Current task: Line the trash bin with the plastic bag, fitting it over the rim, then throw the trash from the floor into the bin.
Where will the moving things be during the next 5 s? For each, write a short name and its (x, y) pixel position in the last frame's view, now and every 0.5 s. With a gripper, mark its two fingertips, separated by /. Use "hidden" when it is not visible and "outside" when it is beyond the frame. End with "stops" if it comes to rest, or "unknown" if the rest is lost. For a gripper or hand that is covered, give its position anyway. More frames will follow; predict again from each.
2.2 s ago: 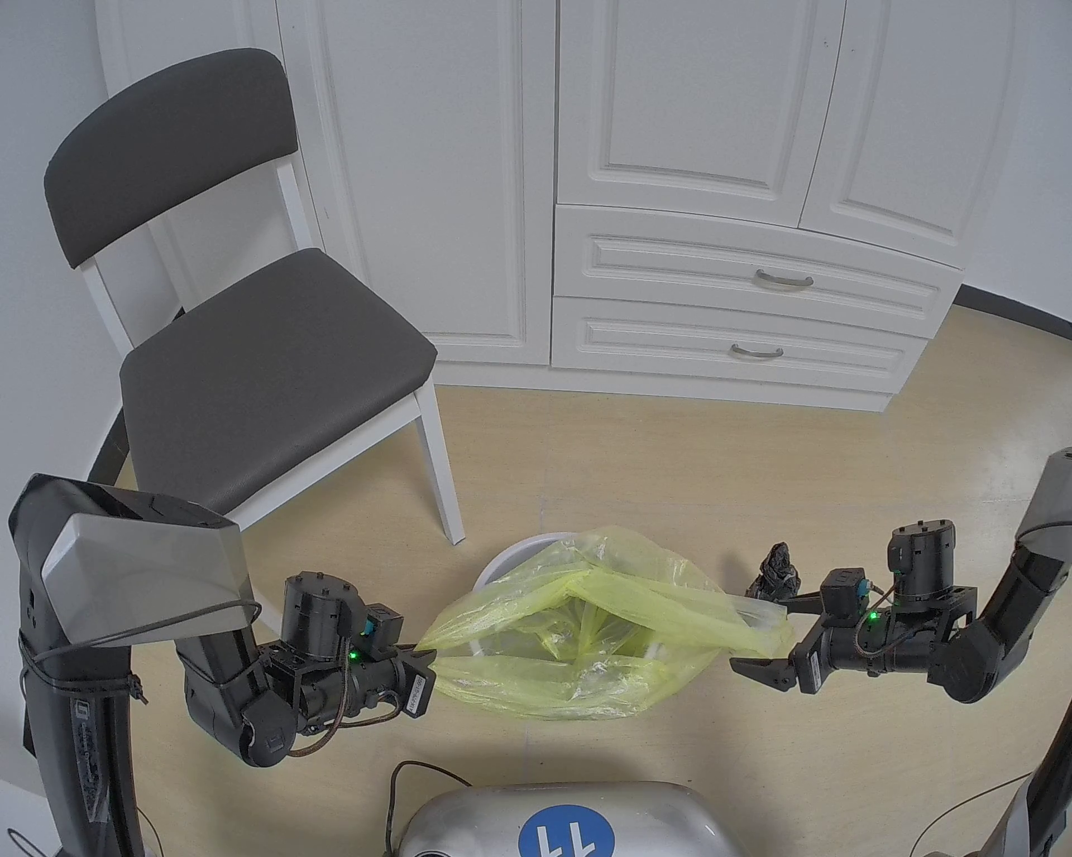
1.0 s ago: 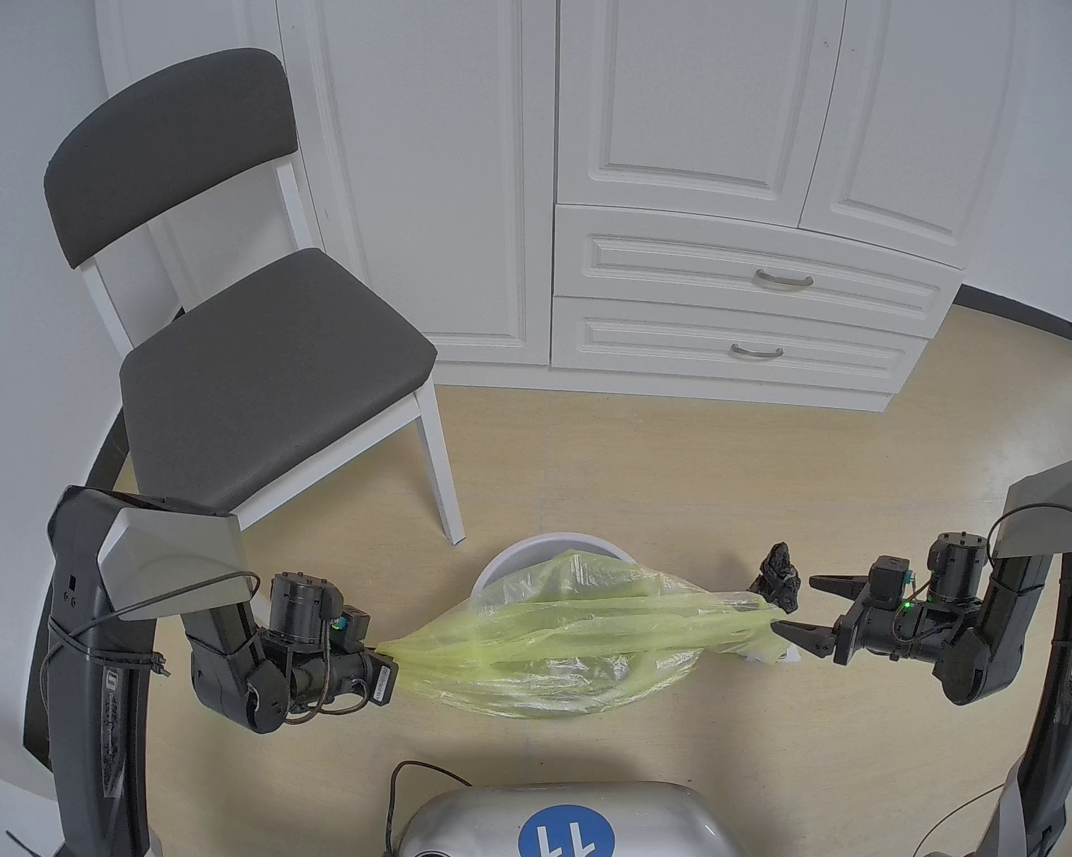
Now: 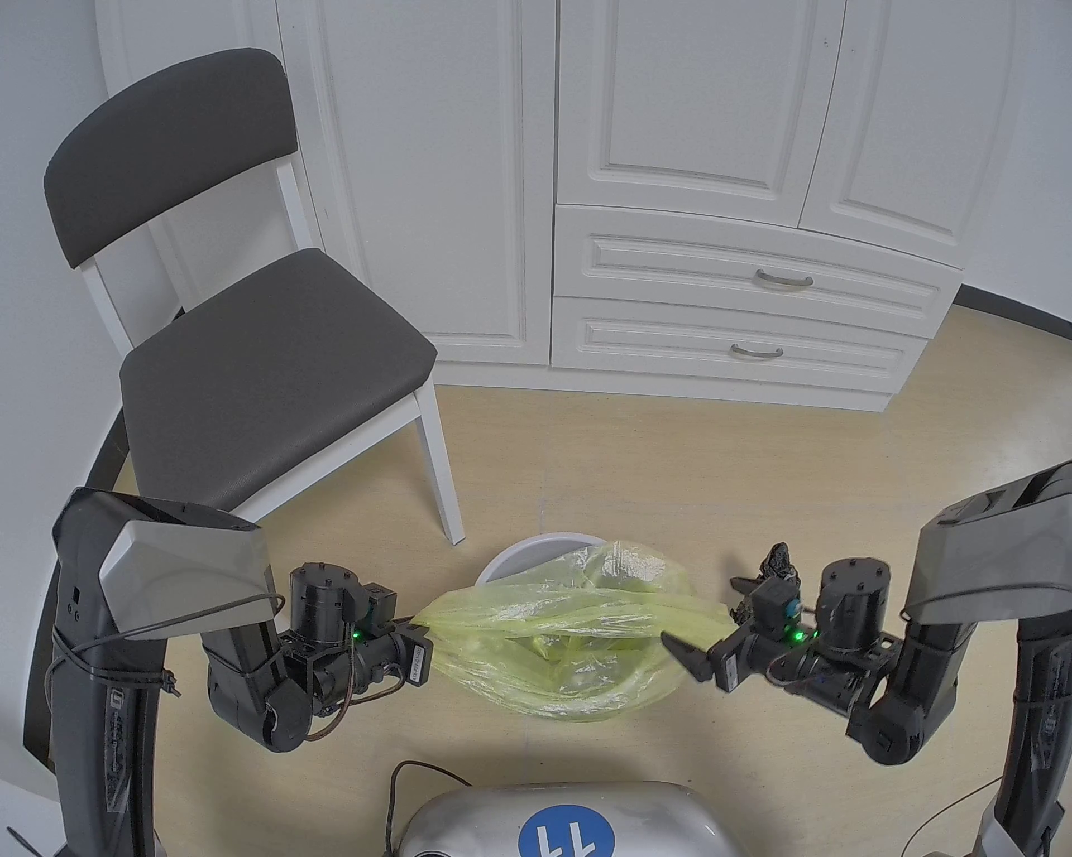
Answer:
yellow plastic bag: (578, 633) (577, 634) (575, 634) (576, 630) (578, 622) (578, 603) (578, 588) (577, 594) (574, 593) stops
robot's left gripper: (422, 620)/(426, 622) (428, 619)/(431, 621) (400, 605)/(464, 633) (397, 599)/(468, 630) (396, 597)/(468, 627) (396, 587)/(468, 618) (397, 578)/(470, 608) (409, 570)/(483, 598) (425, 577)/(502, 592) (417, 564)/(493, 565) (401, 548)/(473, 542)
robot's right gripper: (668, 635)/(733, 585) (635, 681)/(697, 625) (617, 647)/(685, 601) (622, 632)/(666, 606) (626, 560)/(630, 559) (608, 452)/(612, 453) (585, 463)/(617, 467) (572, 486)/(651, 491) (662, 513)/(739, 512) (691, 526)/(763, 522) (683, 526)/(753, 528)

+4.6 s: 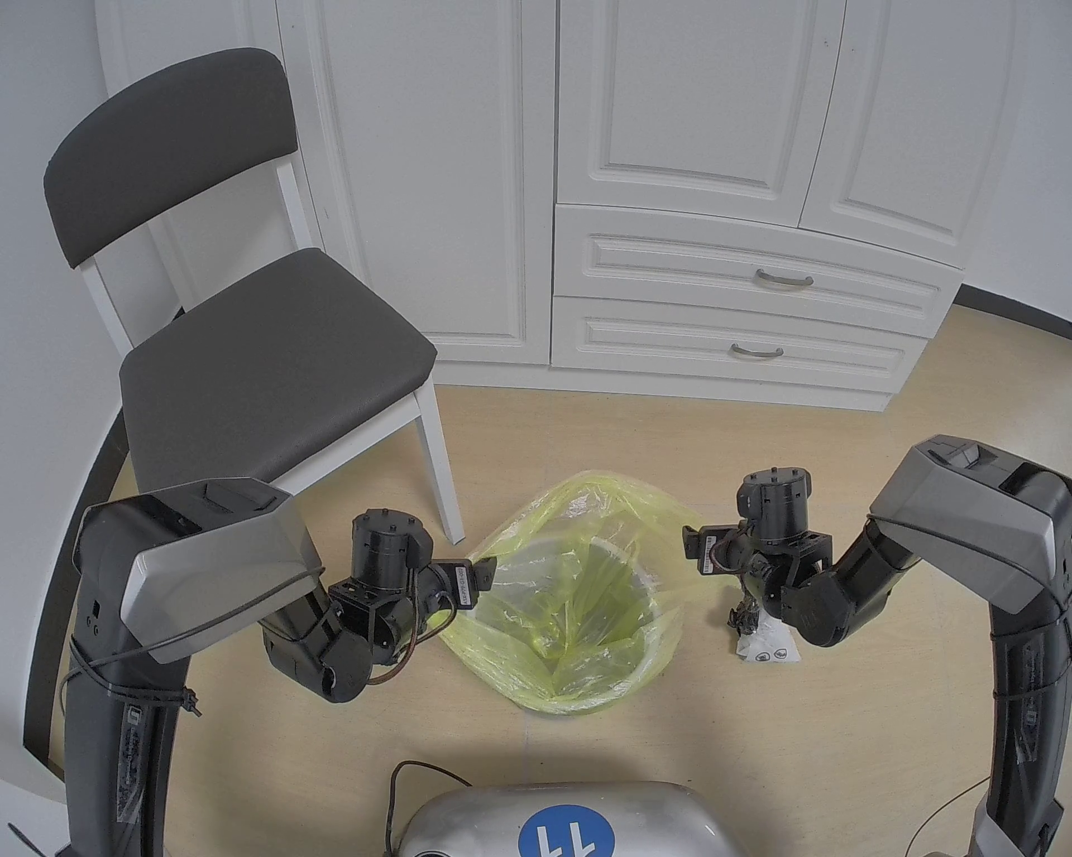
yellow plastic bag: (569, 589) (566, 587) (563, 586) (560, 593) (558, 608) (558, 617) (559, 615) (560, 616) (561, 618) (561, 618) (560, 609)
robot's left gripper: (414, 557)/(488, 556) (397, 548)/(469, 541) (389, 540)/(458, 529) (379, 549)/(445, 536) (369, 584)/(436, 575) (357, 594)/(427, 592) (364, 570)/(438, 570) (390, 601)/(465, 613) (385, 634)/(457, 658) (384, 642)/(454, 664) (394, 608)/(463, 626)
robot's right gripper: (690, 529)/(761, 526) (681, 517)/(749, 523) (675, 487)/(737, 506) (661, 494)/(719, 516) (662, 526)/(720, 545) (672, 531)/(732, 549) (682, 520)/(748, 533) (680, 592)/(749, 578) (668, 646)/(736, 621) (669, 630)/(735, 610) (660, 600)/(725, 595)

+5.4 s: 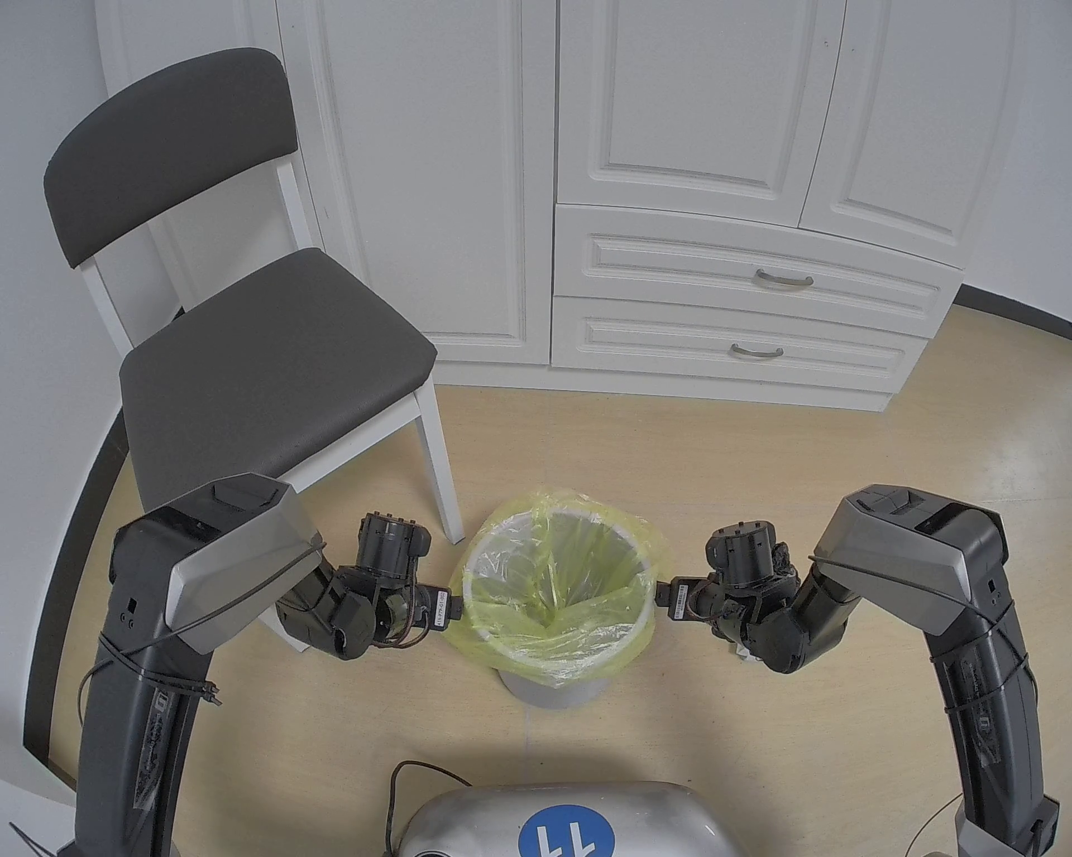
yellow plastic bag: (558, 587) (561, 614) stops
robot's left gripper: (390, 587)/(458, 599) (380, 601)/(448, 614) (368, 600)/(435, 613) (370, 611)/(439, 626) (364, 612)/(437, 629) (366, 600)/(440, 617) (372, 591)/(447, 607) (357, 596)/(433, 610) (353, 599)/(429, 612) (360, 587)/(437, 601) (329, 581)/(395, 603)
robot's right gripper: (655, 584)/(719, 586) (672, 600)/(735, 597) (699, 617)/(762, 612) (696, 568)/(757, 567) (695, 614)/(752, 604) (675, 572)/(731, 558) (654, 587)/(708, 569) (674, 548)/(728, 537) (699, 485)/(752, 492) (690, 488)/(749, 493) (587, 586)/(654, 537)

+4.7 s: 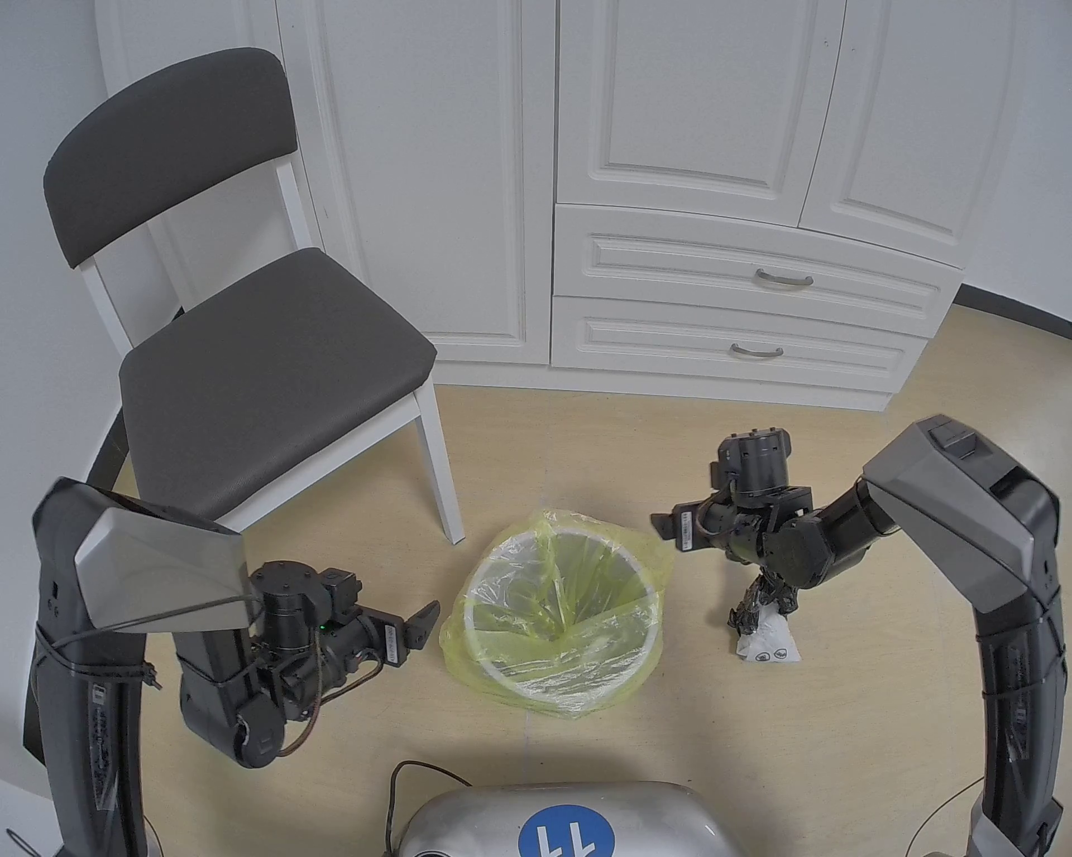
yellow plastic bag: (558, 611) (558, 611) (558, 611) (558, 611) (558, 611) (558, 621) (556, 636) (554, 626) (553, 599) stops
white round trash bin: (561, 618) (561, 618) (561, 618) (561, 618) (561, 618) (561, 618) (561, 618) (556, 614) (556, 591) stops
robot's left gripper: (360, 585)/(434, 604) (317, 576)/(383, 599) (315, 576)/(380, 599) (316, 578)/(381, 601) (315, 576)/(379, 598) (313, 573)/(378, 595) (314, 574)/(378, 596) (314, 573)/(378, 595) (308, 567)/(372, 588) (309, 569)/(373, 590) (312, 576)/(376, 597)
robot's right gripper: (656, 518)/(723, 507) (562, 628)/(626, 572) (542, 669)/(597, 613) (532, 688)/(585, 633) (558, 662)/(560, 660) (563, 689)/(565, 686) (565, 727)/(568, 724) (599, 696)/(602, 694) (622, 652)/(624, 649) (660, 611)/(663, 609) (687, 593)/(690, 592)

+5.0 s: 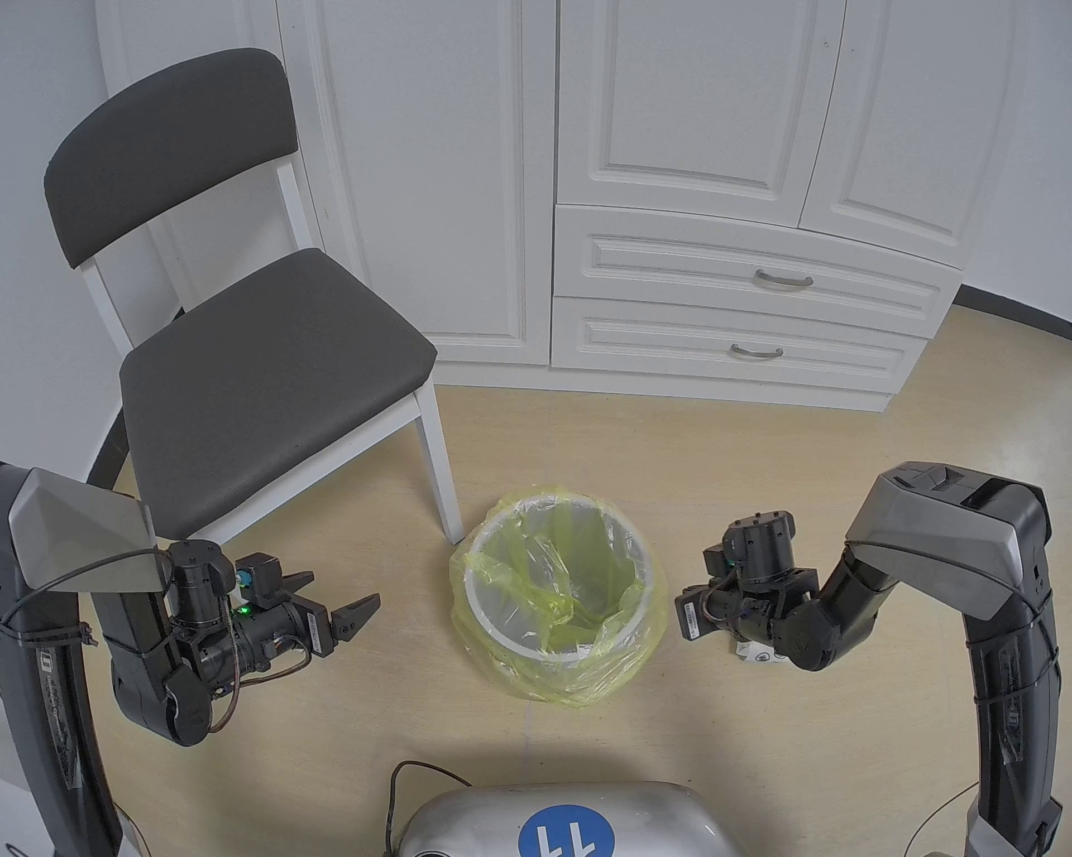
robot's left gripper: (312, 576)/(376, 597) (320, 589)/(384, 612) (305, 599)/(370, 622) (279, 581)/(347, 606) (265, 567)/(333, 593) (262, 564)/(331, 590) (262, 565)/(332, 590) (264, 564)/(333, 589) (266, 565)/(335, 591) (278, 568)/(348, 597) (307, 591)/(377, 625)
robot's right gripper: (687, 593)/(690, 592) (698, 598)/(701, 596) (669, 638)/(716, 587) (660, 648)/(692, 590) (637, 625)/(661, 574) (652, 581)/(653, 578) (654, 575)/(655, 573) (659, 563)/(661, 561) (647, 580)/(649, 578) (637, 594)/(652, 576) (648, 590)/(682, 550)

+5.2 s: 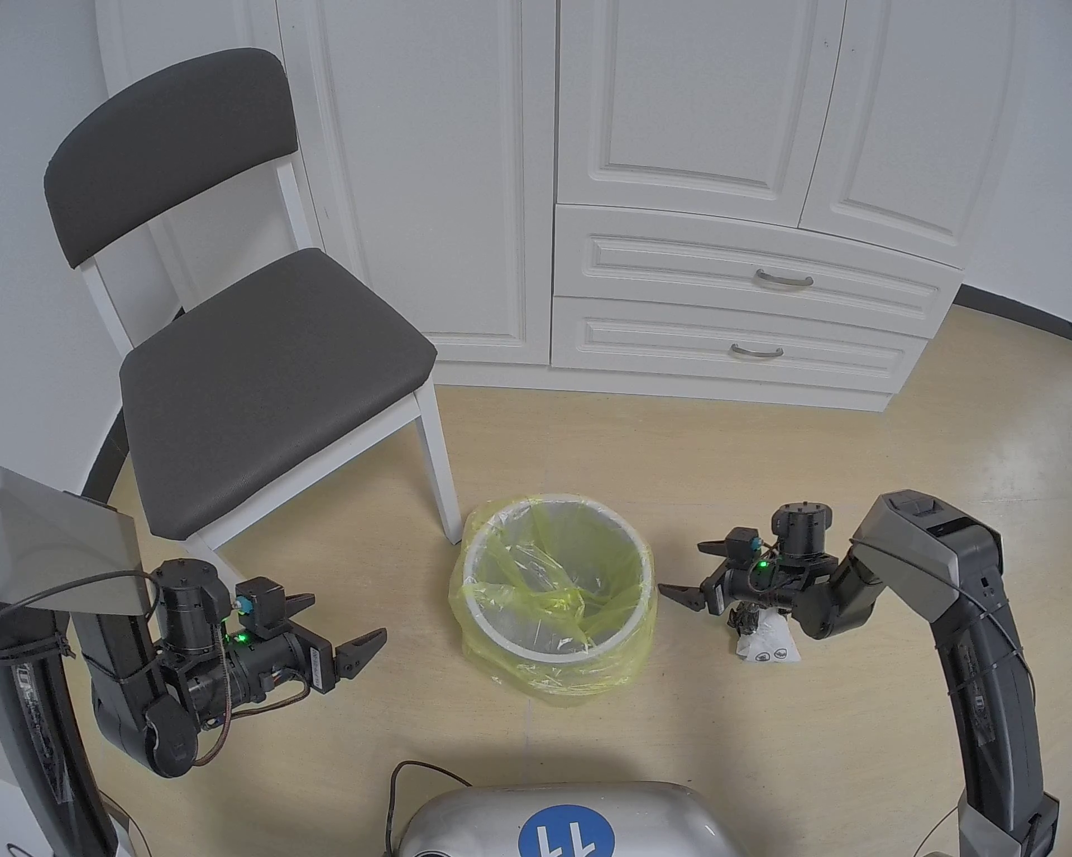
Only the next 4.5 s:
robot's left gripper: (313, 599)/(382, 631) (333, 578)/(405, 605) (383, 573)/(445, 598) (410, 559)/(466, 582) (411, 536)/(464, 559) (415, 556)/(465, 578) (382, 558)/(434, 582) (376, 538)/(440, 566) (437, 512)/(515, 534) (453, 551)/(530, 569)
robot's right gripper: (663, 587)/(700, 548) (703, 536)/(746, 497) (725, 498)/(778, 467) (746, 458)/(800, 434) (749, 457)/(802, 434) (747, 464)/(799, 441) (744, 476)/(796, 454) (733, 481)/(789, 458) (735, 474)/(792, 451) (740, 471)/(798, 449)

